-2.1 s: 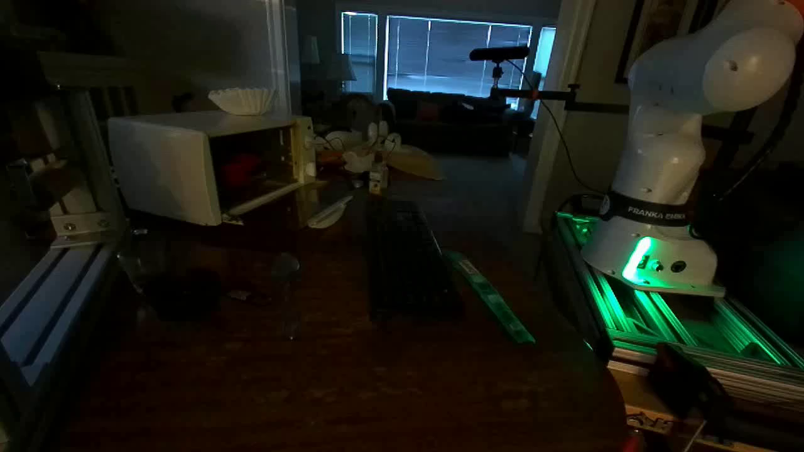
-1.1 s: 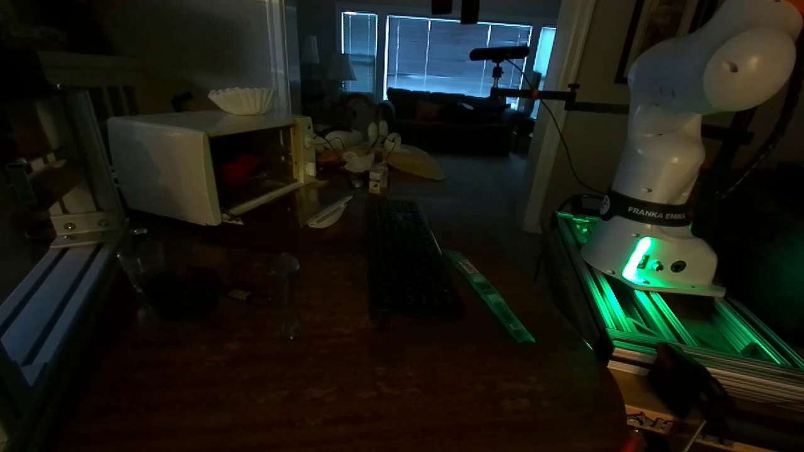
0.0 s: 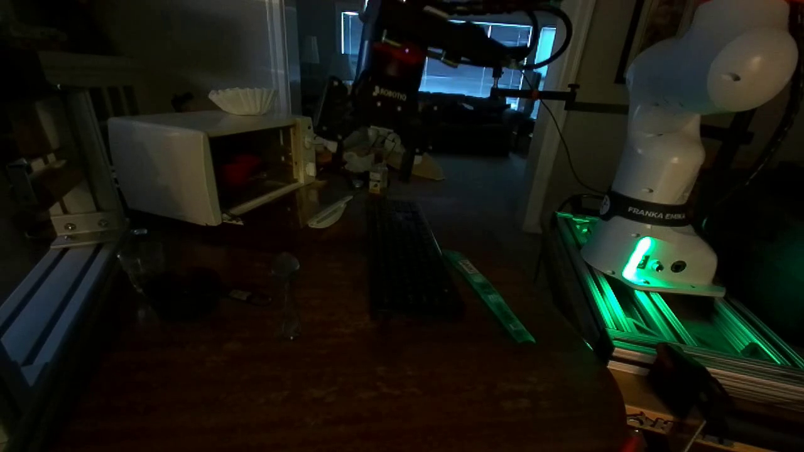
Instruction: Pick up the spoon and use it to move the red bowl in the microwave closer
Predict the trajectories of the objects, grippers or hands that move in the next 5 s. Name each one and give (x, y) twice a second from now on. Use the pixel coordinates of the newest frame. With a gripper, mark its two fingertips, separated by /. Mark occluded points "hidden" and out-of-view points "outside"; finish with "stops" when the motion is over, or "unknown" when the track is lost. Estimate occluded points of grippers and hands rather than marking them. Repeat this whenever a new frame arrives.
black robot gripper: (334, 171)/(404, 180) (331, 204)/(400, 208) (321, 218)/(388, 225) (302, 238)/(368, 246) (279, 261)/(348, 267) (259, 281)/(329, 285) (252, 286)/(323, 290) (251, 285)/(321, 287) (251, 282)/(319, 283) (255, 279)/(322, 281) (259, 277)/(325, 279)

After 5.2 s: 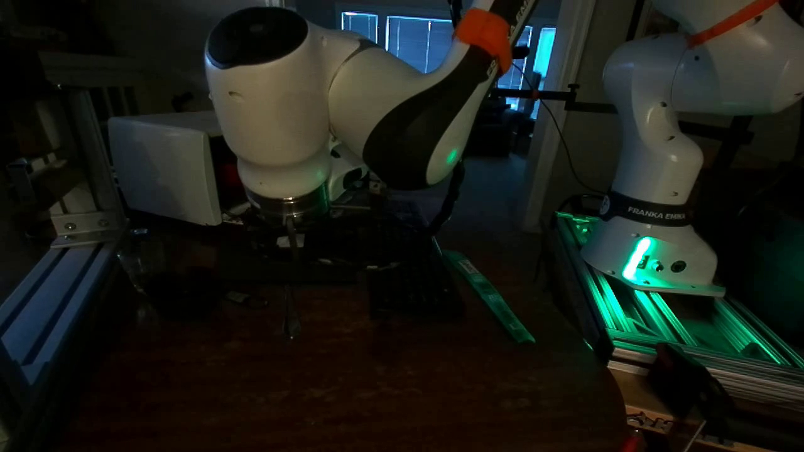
metal spoon: (288, 294) (288, 294) (288, 294) (288, 294) hidden hidden hidden hidden hidden hidden (306, 181)
black robot gripper: (260, 276)/(327, 279) (258, 284)/(325, 286) (255, 292)/(323, 295) (252, 299)/(321, 302) (256, 303)/(316, 305) (273, 303)/(298, 304) (281, 303)/(290, 303) (281, 298)/(289, 298) (287, 270)/(295, 271) (299, 226)/(306, 228) (302, 182)/(308, 185)

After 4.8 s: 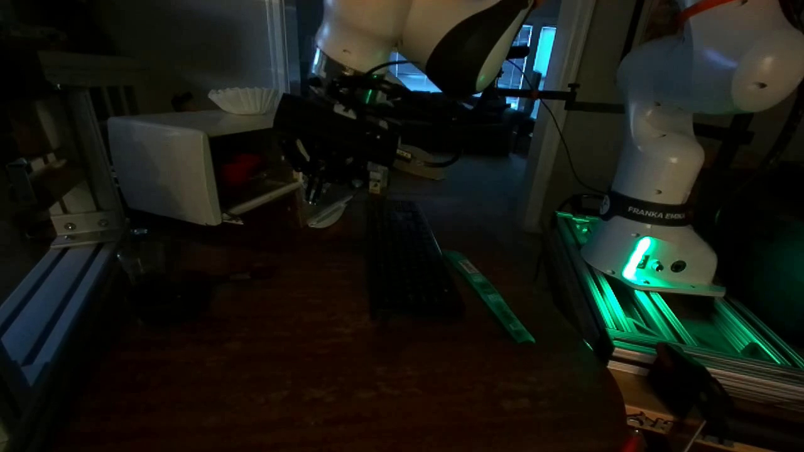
metal spoon: (310, 198) (299, 155) (288, 118) (286, 124) (288, 139) (283, 144) (268, 142) (257, 142) (254, 147) stops
black robot gripper: (306, 200)/(313, 202) (295, 156)/(301, 158) (285, 118)/(290, 121) (282, 122)/(287, 125) (285, 138)/(290, 140) (281, 144)/(286, 146) (267, 141)/(272, 144) (257, 141)/(262, 144) (254, 146)/(259, 148) (252, 150)/(257, 152) (250, 150)/(255, 153)

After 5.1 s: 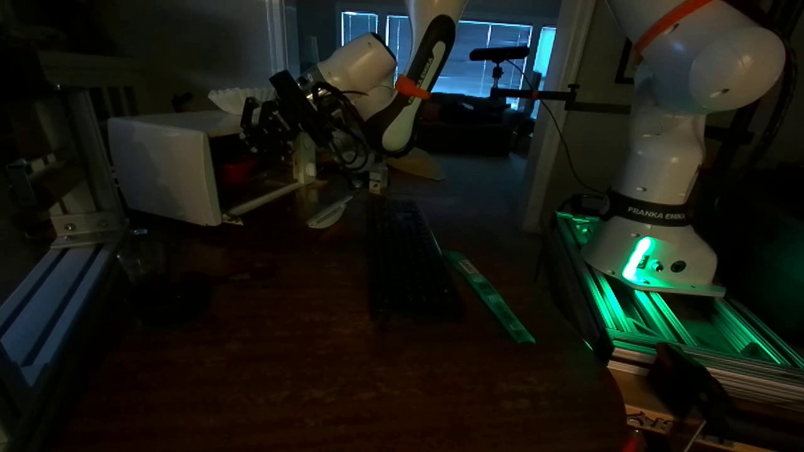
metal spoon: (249, 152) (248, 152) (250, 148) (254, 145) (259, 145) (260, 143) (264, 143) (266, 144) (262, 144) (257, 144) (254, 151)
black robot gripper: (249, 151)/(254, 153) (248, 151)/(253, 153) (250, 146)/(255, 149) (254, 144)/(259, 146) (259, 144)/(264, 147) (260, 141)/(265, 144) (264, 142)/(269, 144) (266, 143)/(271, 145) (262, 143)/(267, 145) (257, 143)/(262, 146) (254, 150)/(259, 153)

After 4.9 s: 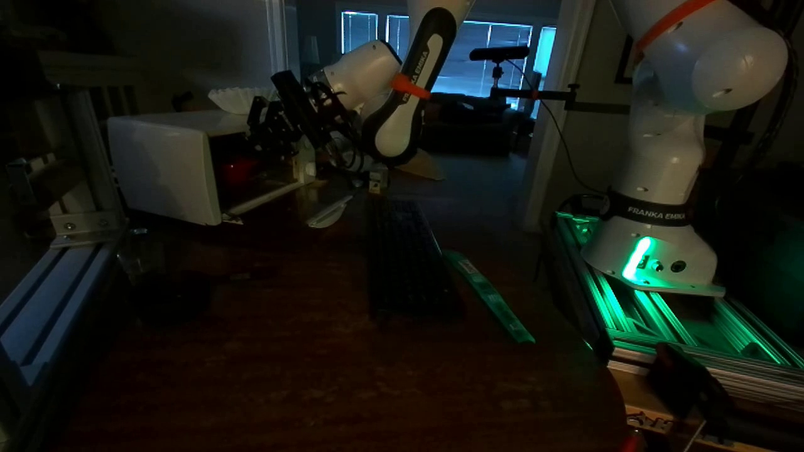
metal spoon: (255, 149) (250, 156) (247, 155) (247, 154) (250, 155) (252, 155) (256, 153) (260, 154) (260, 154) (255, 147) (245, 136)
black robot gripper: (255, 148)/(260, 151) (250, 155)/(255, 158) (247, 154)/(252, 156) (246, 153)/(251, 156) (248, 154)/(253, 157) (251, 153)/(256, 156) (256, 152)/(261, 154) (260, 153)/(265, 156) (259, 152)/(265, 155) (254, 146)/(259, 148) (245, 135)/(250, 137)

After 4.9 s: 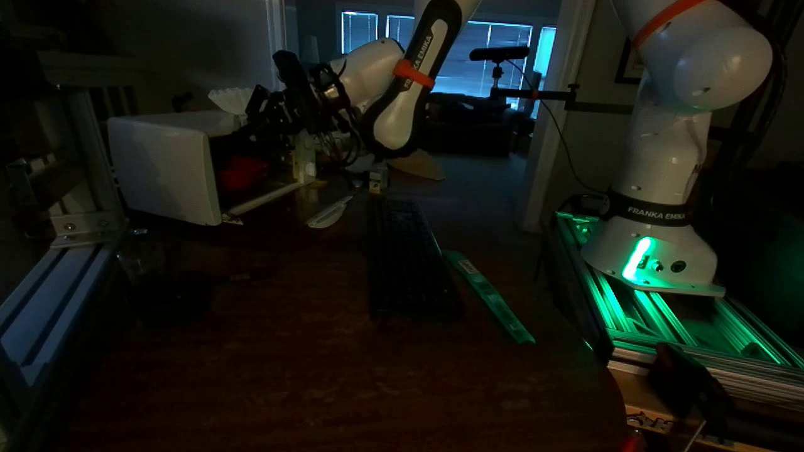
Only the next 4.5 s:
metal spoon: (245, 137) (252, 137) (267, 141) (278, 136) (289, 132) (296, 132) (303, 133) (313, 159) (305, 207) (282, 237)
black robot gripper: (245, 136)/(250, 138) (251, 136)/(256, 139) (265, 140)/(270, 142) (276, 135)/(281, 137) (288, 131)/(293, 133) (292, 131)/(297, 134) (297, 132)/(301, 134) (305, 157)/(309, 159) (298, 205)/(301, 208) (276, 236)/(280, 238)

